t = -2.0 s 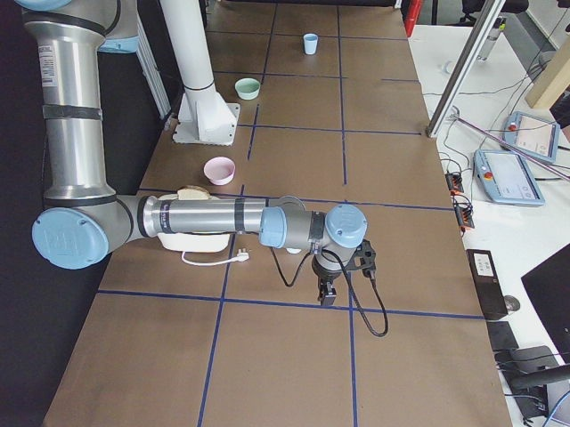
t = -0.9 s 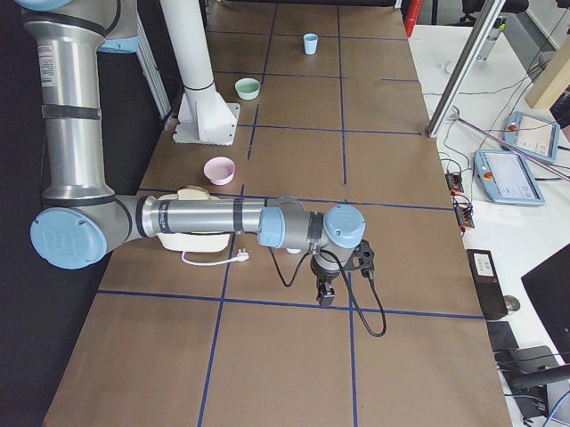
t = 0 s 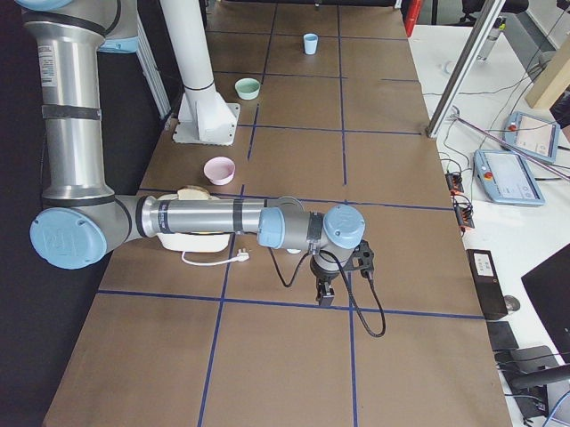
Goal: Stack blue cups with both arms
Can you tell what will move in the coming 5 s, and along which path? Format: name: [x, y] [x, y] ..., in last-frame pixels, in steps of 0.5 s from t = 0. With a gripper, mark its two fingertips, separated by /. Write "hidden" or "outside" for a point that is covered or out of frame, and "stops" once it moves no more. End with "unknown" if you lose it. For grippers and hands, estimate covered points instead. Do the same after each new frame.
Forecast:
light blue cup: [310, 44] [310, 44] [311, 45] [317, 48] [322, 51] [321, 69] [311, 105] [307, 117] stops
robot's left gripper: [316, 11]/[314, 18] [313, 26]/[312, 32] [309, 33]/[308, 41] [307, 39]/[306, 43] [315, 44]/[315, 44] [316, 80]/[316, 80] [307, 109]/[307, 110] [303, 115]/[303, 115] stops
robot's right gripper: [315, 268]/[320, 299] [315, 267]/[320, 298] [316, 267]/[320, 298] [316, 267]/[320, 298] [315, 267]/[320, 298] [316, 266]/[320, 297] [317, 263]/[322, 294] [317, 259]/[322, 290] [318, 257]/[323, 288] [318, 257]/[324, 288] [314, 253]/[321, 283]

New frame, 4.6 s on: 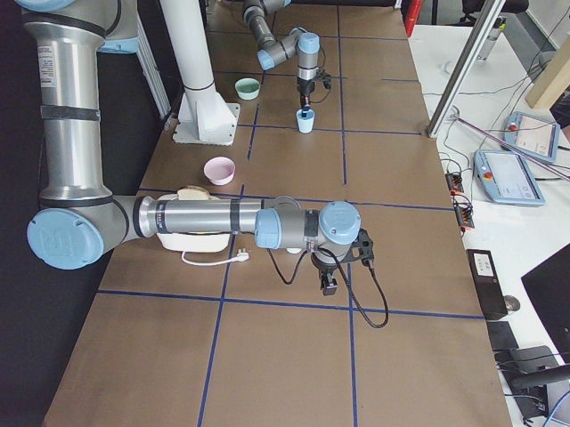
light blue cup: [293, 241] [293, 241] [293, 241] [293, 241] [293, 241] [293, 241] [303, 213] [314, 180] [318, 152] [318, 128] [317, 103]
robot's left gripper: [302, 117]/[302, 118] [305, 112]/[307, 117] [315, 98]/[319, 105] [317, 96]/[320, 104] [319, 95]/[323, 102] [320, 94]/[324, 101] [322, 89]/[326, 95] [325, 65]/[328, 68] [327, 42]/[331, 45] stops
robot's right gripper: [318, 257]/[324, 287] [313, 252]/[319, 281] [302, 240]/[305, 267] [297, 234]/[297, 260] [293, 236]/[293, 261] [291, 245]/[291, 263] [298, 239]/[298, 239] [316, 186]/[316, 187] [324, 135]/[324, 135] [317, 111]/[317, 112] [314, 111]/[314, 111]

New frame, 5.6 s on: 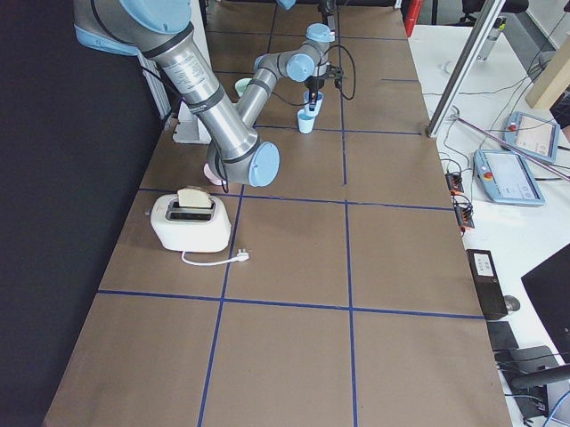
light blue cup: [313, 103] [308, 105] [307, 110] [307, 116] hidden hidden hidden hidden [306, 118] stops
robot's left gripper: [327, 39]/[330, 43] [326, 39]/[330, 43] [326, 39]/[330, 43] [326, 39]/[330, 43] [324, 38]/[327, 43] [326, 24]/[325, 31] outside/[330, 7] outside outside outside outside
robot's right gripper: [310, 111]/[310, 111] [307, 112]/[307, 112] [306, 112]/[306, 112] [306, 108]/[306, 115] [312, 104]/[311, 120] [321, 143]/[325, 162] [320, 200]/[328, 225] [320, 238]/[327, 268] [317, 254]/[324, 284] [318, 268]/[325, 298] [319, 276]/[325, 307]

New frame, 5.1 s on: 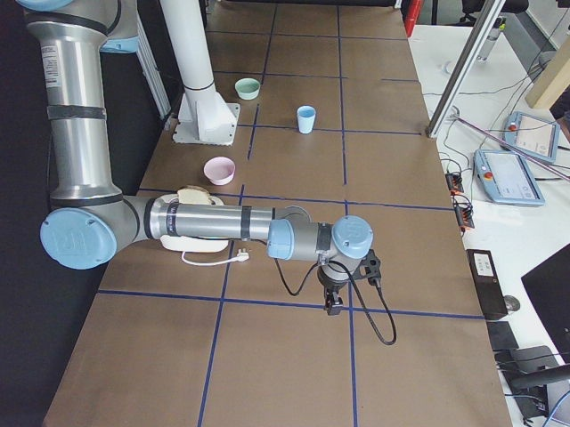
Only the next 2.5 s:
robot's right gripper: [323, 277]/[330, 307] [330, 274]/[337, 305] [332, 272]/[340, 303] [333, 270]/[341, 300] [333, 268]/[341, 298] [336, 261]/[346, 291]

